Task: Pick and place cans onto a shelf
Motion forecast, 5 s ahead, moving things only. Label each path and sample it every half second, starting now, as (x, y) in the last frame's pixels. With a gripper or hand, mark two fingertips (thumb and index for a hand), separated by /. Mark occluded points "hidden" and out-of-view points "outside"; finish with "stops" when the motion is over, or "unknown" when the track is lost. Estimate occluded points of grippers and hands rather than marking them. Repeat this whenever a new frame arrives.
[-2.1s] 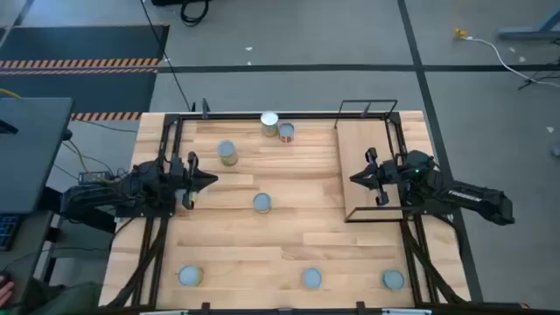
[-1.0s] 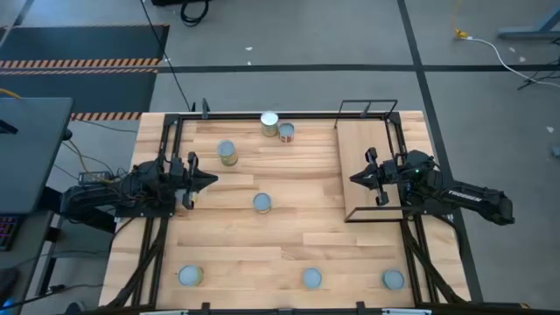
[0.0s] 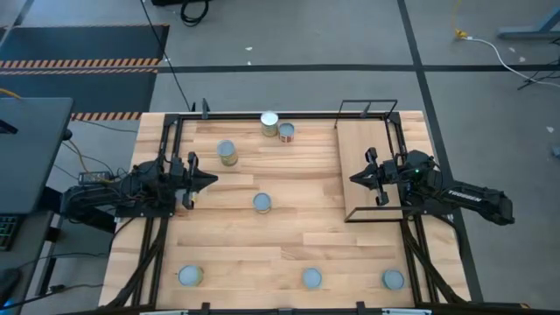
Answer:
short can with yellow label: (263, 203) (263, 203) (263, 203) (263, 203) (263, 203) (263, 203) (264, 203) (266, 202) (269, 202) (285, 205) (306, 206)
robot's left gripper: (218, 177)/(218, 179) (217, 177)/(217, 178) (222, 198)/(222, 199) (232, 196)/(232, 197) (246, 181)/(250, 197) (264, 185)/(270, 206) (262, 190)/(269, 209) (262, 190)/(269, 210) (266, 193)/(273, 211) (293, 198)/(296, 213) (307, 199)/(310, 213)

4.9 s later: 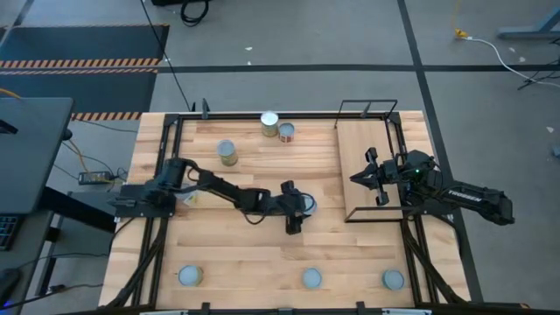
short can with yellow label: (306, 206) (307, 208) (308, 210) (307, 207) (304, 198) (301, 191) (301, 190) (301, 190) (302, 188) hidden hidden
robot's left gripper: (306, 199)/(309, 214) (308, 199)/(311, 216) (308, 205)/(311, 221) (306, 195)/(311, 214) (302, 172)/(309, 193) (278, 165)/(288, 185) (274, 157)/(282, 177) stops
robot's right gripper: (350, 179)/(350, 177) (350, 179)/(350, 177) (352, 170)/(352, 168) (363, 164)/(362, 162) (337, 155)/(337, 148) (312, 190)/(308, 172) (296, 196)/(295, 175) (297, 200)/(296, 180) (305, 182)/(306, 168) (343, 134)/(356, 127) (343, 133)/(358, 126)

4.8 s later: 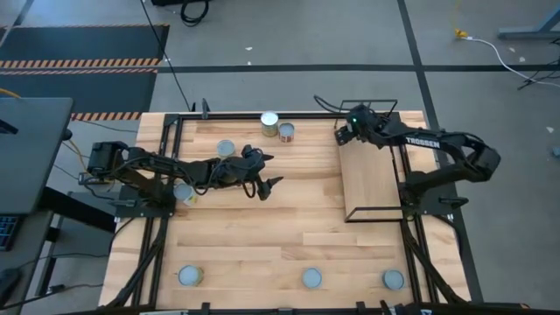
hand on the right: outside outside outside outside (324, 309)/(326, 287) (321, 310)/(324, 291) (330, 313)/(336, 306) outside outside outside outside
robot's left gripper: (274, 158)/(283, 177) (274, 158)/(283, 178) (273, 160)/(282, 179) (265, 163)/(273, 185) stops
robot's right gripper: (343, 130)/(357, 125) (345, 132)/(362, 123) (316, 141)/(329, 126) (287, 141)/(297, 123) (281, 138)/(288, 120) (280, 139)/(288, 124) (289, 133)/(296, 121) (334, 136)/(345, 125) (372, 134)/(386, 127) (374, 124)/(389, 122) (372, 127)/(388, 127)

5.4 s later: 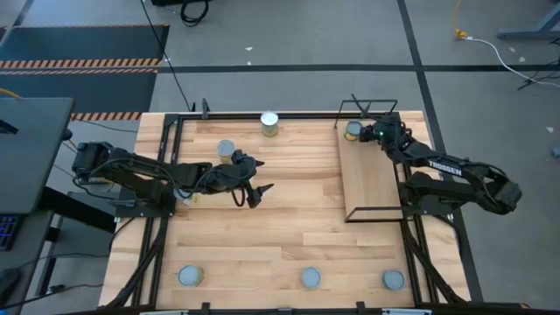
robot's left gripper: (265, 163)/(274, 184) (265, 163)/(274, 184) (266, 163)/(275, 183) (266, 163)/(275, 183) (266, 163)/(275, 183) (266, 163)/(275, 183) (266, 163)/(275, 183) (266, 163)/(275, 183) (266, 163)/(275, 183) (266, 163)/(275, 183) (262, 154)/(274, 172)
robot's right gripper: (369, 125)/(387, 126) (374, 132)/(393, 130) (376, 138)/(395, 134) (368, 135)/(386, 131) (374, 126)/(393, 124) (376, 131)/(395, 129) (375, 126)/(394, 125) (378, 128)/(397, 127) (378, 128)/(397, 127) (374, 124)/(393, 122) (346, 128)/(362, 117)

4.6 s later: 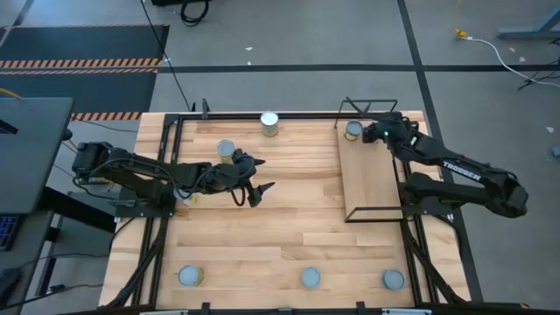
tall can with green-yellow label: (270, 123) (270, 123) (270, 123) (270, 123) (270, 123) (270, 123) (270, 126) (270, 131) (270, 136) stops
hand on the left: outside outside outside outside (237, 312)/(228, 298) (241, 313)/(233, 298) (240, 313)/(232, 299) (229, 313)/(223, 299) (219, 313)/(213, 299) (230, 310)/(230, 292) (241, 306)/(247, 284)
robot's left gripper: (265, 162)/(275, 183) (262, 148)/(275, 165) (256, 125)/(271, 139) (255, 111)/(269, 125) (261, 109)/(275, 123) (266, 112)/(279, 126) (265, 114)/(279, 128) (268, 116)/(280, 130) (250, 119)/(256, 137) (262, 114)/(261, 133) (264, 128)/(259, 145)
robot's right gripper: (372, 123)/(391, 121) (341, 132)/(356, 119) (335, 148)/(346, 131) (334, 151)/(344, 133) (330, 156)/(339, 138) (329, 157)/(338, 139) (329, 157)/(338, 139) (329, 157)/(338, 139) (329, 158)/(338, 140) (328, 157)/(337, 139) (324, 161)/(333, 143)

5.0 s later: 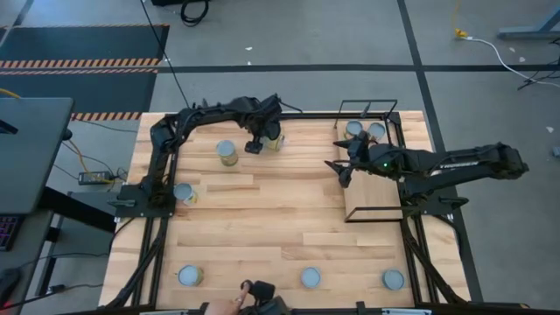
tall can with green-yellow label: (271, 140) (277, 148) (284, 157) (293, 167) (304, 172) (309, 167) (300, 156) (306, 162) (317, 161) (329, 160) (338, 159)
hand on the left: (241, 306)/(247, 284) (246, 312)/(246, 299) outside outside outside outside outside outside outside outside outside
robot's left gripper: (264, 128)/(259, 145) (264, 139)/(263, 156) (271, 152)/(268, 169) (274, 166)/(275, 176) (290, 167)/(291, 171) (300, 168)/(300, 168) (282, 157)/(282, 157) (287, 165)/(287, 165) (289, 169)/(289, 169) (288, 164)/(291, 169) (287, 163)/(290, 177)
robot's right gripper: (324, 161)/(333, 143) (323, 162)/(332, 144) (323, 162)/(332, 145) (323, 162)/(332, 145) (323, 164)/(331, 146) (323, 166)/(330, 148) (310, 179)/(309, 157) (301, 181)/(298, 159) (296, 181)/(294, 162) (301, 178)/(300, 160) (332, 163)/(338, 146)

